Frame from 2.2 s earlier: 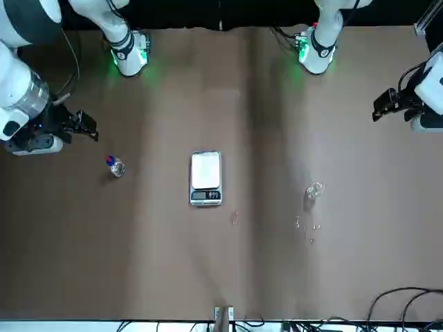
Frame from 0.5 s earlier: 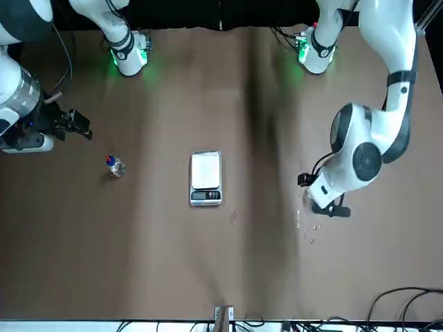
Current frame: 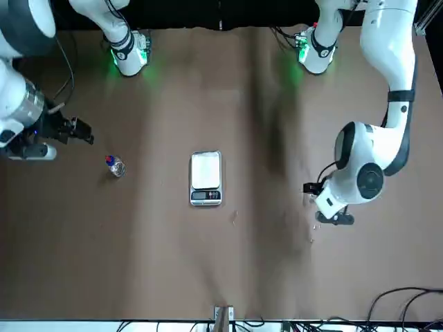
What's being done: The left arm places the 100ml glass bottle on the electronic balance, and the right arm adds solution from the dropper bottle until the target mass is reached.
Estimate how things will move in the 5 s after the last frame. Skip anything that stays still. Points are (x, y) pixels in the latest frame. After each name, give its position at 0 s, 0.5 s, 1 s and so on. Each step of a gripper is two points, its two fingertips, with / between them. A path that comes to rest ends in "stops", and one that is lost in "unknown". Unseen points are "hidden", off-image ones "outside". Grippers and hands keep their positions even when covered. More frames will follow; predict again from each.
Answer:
clear glass bottle: (315, 190) (315, 190) (315, 190) (315, 190) (315, 190) (315, 190) (315, 190) (315, 190) (307, 190) (298, 191) (287, 190)
left gripper: (92, 145)/(93, 137) (86, 159)/(88, 152) (99, 166)/(100, 159) (107, 166)/(108, 159) (110, 164)/(112, 158) stops
right gripper: (307, 198)/(304, 187) (311, 199)/(308, 188) (309, 199)/(306, 188) (311, 196)/(306, 185) (316, 194)/(309, 183) (318, 193)/(310, 183) (318, 191)/(312, 183) (318, 190)/(313, 184) (310, 190)/(304, 184) (301, 190)/(295, 183) (289, 189)/(283, 182)

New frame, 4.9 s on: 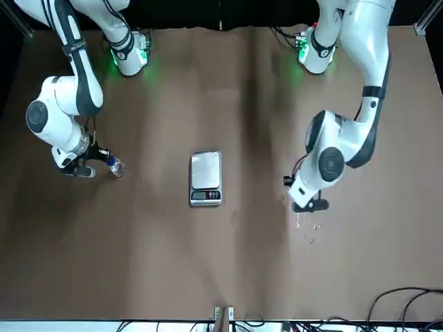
clear glass bottle: (291, 191) (262, 184) (234, 177) (208, 170) (206, 167) stops
right gripper: (293, 190)/(287, 183) (265, 182)/(258, 176) (238, 175)/(230, 170) (212, 168)/(204, 164) (210, 165)/(202, 161) (210, 164)/(200, 160) (212, 165)/(198, 159) (245, 175)/(234, 168) (289, 188)/(284, 180) (319, 183)/(316, 174) (338, 166)/(336, 157)

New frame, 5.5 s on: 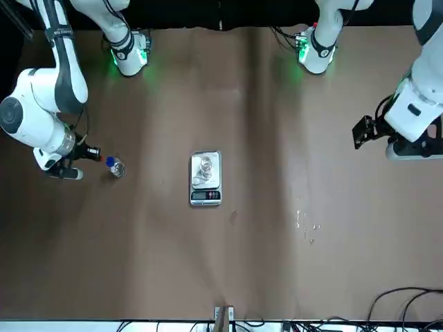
dropper with red bulb: (105, 162) (104, 159) (102, 158) (100, 157) (97, 157) (96, 156) (98, 156) (109, 156) (124, 153) (140, 147) (155, 146)
left gripper: (100, 160)/(101, 157) (98, 158)/(100, 154) (96, 156)/(97, 152) (93, 155)/(95, 152) (91, 155)/(92, 151) (89, 155)/(90, 151) (92, 155)/(93, 151) (102, 155)/(104, 151) (118, 151)/(119, 147) (134, 145)/(136, 141) (149, 143)/(152, 139)

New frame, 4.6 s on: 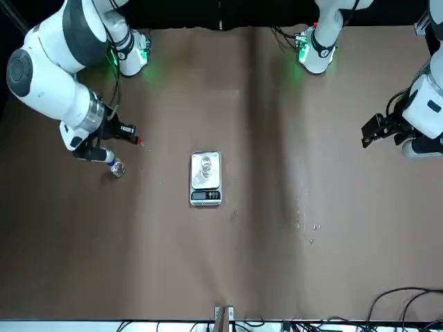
dropper with red bulb: (143, 146) (158, 146) (173, 145) (185, 147) (196, 149) (198, 156) (198, 159) (200, 160) stops
left gripper: (137, 144)/(139, 140) (152, 143)/(155, 139) (167, 143)/(170, 139) (180, 144)/(183, 141) (192, 146)/(194, 143) (194, 153)/(197, 150) (193, 156)/(197, 153) (196, 156)/(199, 153) stops

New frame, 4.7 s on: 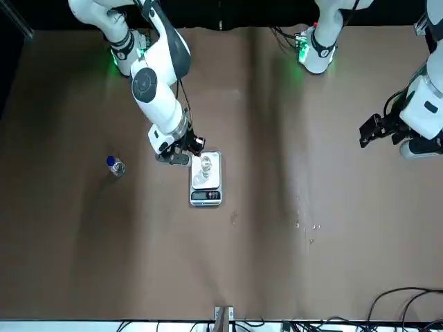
dropper with red bulb: (202, 160) (202, 160) (184, 160) (164, 160) (145, 160) (111, 159) (96, 156) (99, 151) (100, 152) (102, 155) (103, 158)
left gripper: (199, 156)/(201, 154) (199, 156)/(201, 154) (180, 157)/(182, 154) (159, 158)/(161, 155) (138, 158)/(141, 155) (104, 157)/(106, 153) (88, 153)/(90, 149) (92, 148)/(94, 144) (93, 149)/(95, 146) (95, 152)/(97, 149) (96, 156)/(98, 152)

